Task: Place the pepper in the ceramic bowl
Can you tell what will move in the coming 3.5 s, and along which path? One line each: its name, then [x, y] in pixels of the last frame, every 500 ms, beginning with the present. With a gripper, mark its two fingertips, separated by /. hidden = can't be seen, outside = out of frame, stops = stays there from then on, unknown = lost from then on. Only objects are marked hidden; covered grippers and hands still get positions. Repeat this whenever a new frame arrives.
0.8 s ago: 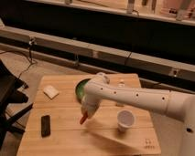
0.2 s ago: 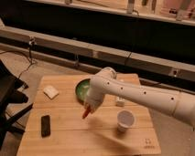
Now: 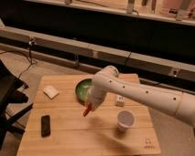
red chili pepper: [88, 110] [88, 106] [90, 102] [91, 98] [92, 93] [91, 92] [90, 91] [90, 90]
robot's right gripper: [90, 110]/[89, 109] [91, 106]/[90, 105] [92, 102]/[91, 101] [93, 98]/[92, 97] [93, 94]/[93, 93] [93, 92]/[92, 91] [94, 94]/[89, 88] [96, 95]/[87, 85]

